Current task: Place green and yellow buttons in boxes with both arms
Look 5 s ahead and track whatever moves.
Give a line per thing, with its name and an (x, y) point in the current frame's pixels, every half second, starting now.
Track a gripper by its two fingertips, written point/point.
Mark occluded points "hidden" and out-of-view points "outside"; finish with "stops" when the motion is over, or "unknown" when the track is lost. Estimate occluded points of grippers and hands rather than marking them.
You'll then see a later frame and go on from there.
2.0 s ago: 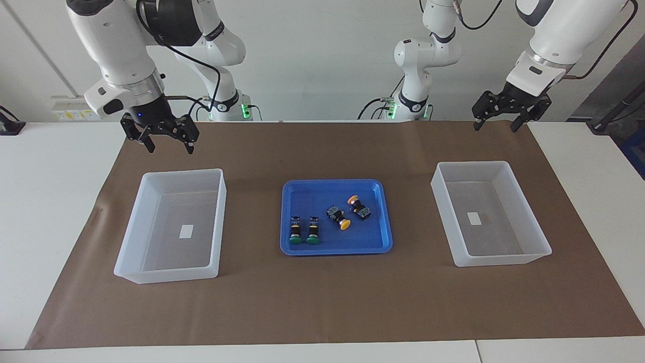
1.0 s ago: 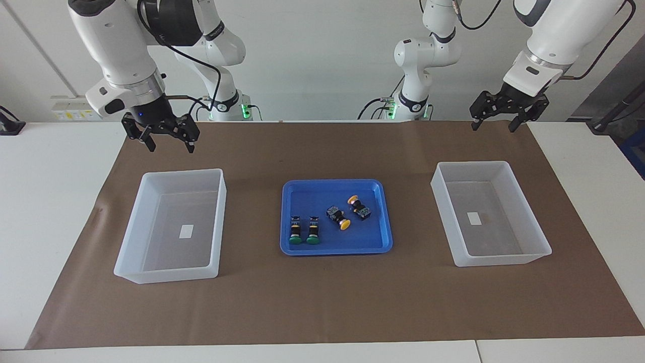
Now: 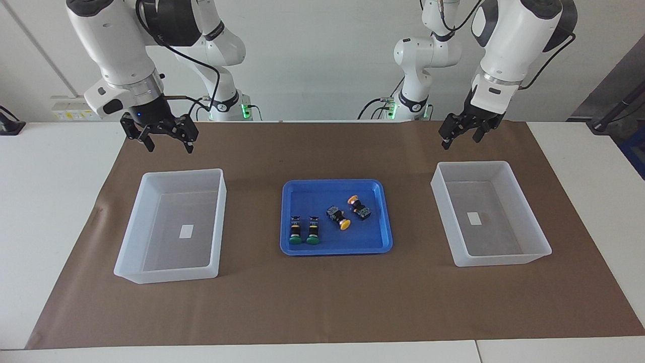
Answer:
yellow button: (359, 207) (359, 207) (359, 207) (359, 207) (359, 207) (361, 207) (385, 202) (432, 187) (482, 202) (472, 199) (464, 198)
green button: (295, 231) (295, 231) (295, 231) (295, 231) (295, 231) (295, 231) (295, 231) (295, 231) (294, 231) (267, 233) (212, 234)
robot's left gripper: (445, 149)/(472, 141) (398, 182)/(415, 165) (373, 205)/(389, 188) (356, 215)/(371, 198) (354, 215)/(368, 201) (361, 213)/(369, 206) (393, 200)/(401, 193) (453, 196)/(462, 189) (476, 207)/(485, 202) (467, 204)/(477, 200) (465, 204)/(486, 198)
robot's right gripper: (153, 149)/(189, 150) (156, 159)/(191, 160) (184, 187)/(218, 188) (223, 216)/(255, 217) (254, 226)/(285, 226) (279, 228)/(302, 229) (288, 228)/(304, 228) (286, 230)/(302, 230) (289, 230)/(299, 230) (264, 231)/(275, 232) (205, 232)/(217, 233)

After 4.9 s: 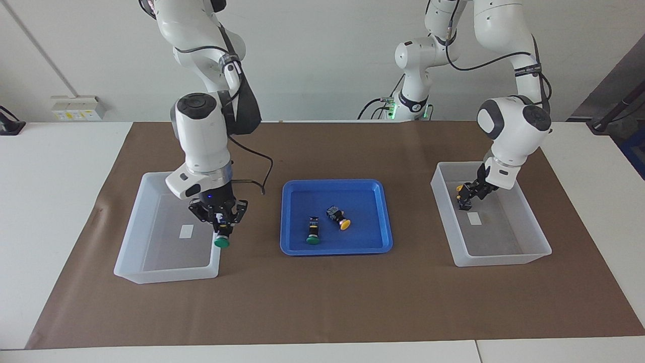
green button: (221, 231) (179, 247) (168, 254) (162, 259) stops
yellow button: (339, 218) (339, 218) (339, 218) (339, 218) (339, 218) (339, 218) (339, 218) (339, 218) (339, 217) (351, 217) (390, 209)
robot's left gripper: (465, 204)/(481, 198) (473, 199)/(496, 191) (409, 204)/(429, 192) (354, 211)/(373, 196) (330, 220)/(349, 204) (327, 219)/(346, 204) (328, 219)/(345, 205) (329, 217)/(342, 207) (330, 215)/(339, 208) (343, 216)/(351, 209) (407, 197)/(417, 190)
robot's right gripper: (218, 230)/(230, 230) (176, 245)/(188, 245) (159, 257)/(170, 258) (154, 264)/(166, 265) (151, 259)/(183, 260) (175, 236)/(210, 235) (234, 228)/(266, 228) (254, 229)/(285, 230) (258, 229)/(289, 230) (267, 229)/(297, 230) (281, 233)/(310, 232)

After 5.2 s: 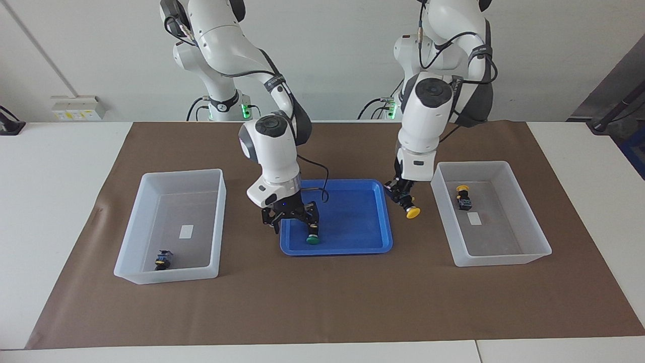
yellow button: (408, 205) (484, 214) (490, 220) (480, 229) stops
green button: (313, 231) (315, 231) (299, 230) (242, 231) (188, 239) (174, 256) (175, 258) stops
robot's left gripper: (431, 196)/(440, 189) (482, 208)/(491, 203) (476, 221)/(486, 217) (472, 224)/(488, 219) (481, 200)/(510, 197) (463, 167)/(494, 166) (466, 141)/(498, 142) (471, 135)/(503, 135) (476, 124)/(510, 123) stops
robot's right gripper: (290, 235)/(319, 234) (306, 233)/(327, 232) (305, 230)/(315, 230) (226, 232)/(238, 233) (183, 240)/(195, 240) (171, 256)/(182, 256) (168, 262)/(184, 262) (155, 251)/(189, 250) (158, 188)/(193, 189) (149, 148)/(186, 149) (156, 146)/(191, 147)

